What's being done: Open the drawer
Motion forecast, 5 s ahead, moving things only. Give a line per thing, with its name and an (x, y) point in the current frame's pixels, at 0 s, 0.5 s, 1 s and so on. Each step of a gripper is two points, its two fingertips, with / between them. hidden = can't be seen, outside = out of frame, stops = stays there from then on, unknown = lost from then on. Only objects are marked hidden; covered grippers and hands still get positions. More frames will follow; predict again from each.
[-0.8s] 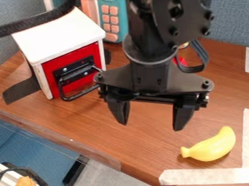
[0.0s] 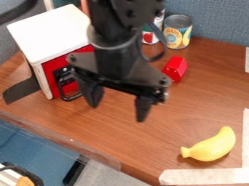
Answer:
red drawer with black handle: (62, 56) (62, 56) (62, 56) (62, 56) (62, 56) (62, 56) (63, 57) (72, 67) (80, 76) (86, 83) (90, 87)
black robot gripper: (94, 108)/(140, 122) (83, 98)/(119, 114) (71, 89)/(99, 107) (67, 84)/(88, 103) (72, 86)/(91, 104) (79, 86)/(97, 106) (86, 96)/(94, 105) (100, 110)/(103, 114) (109, 117)/(112, 121) (117, 122)/(120, 126) (121, 125)/(125, 130)

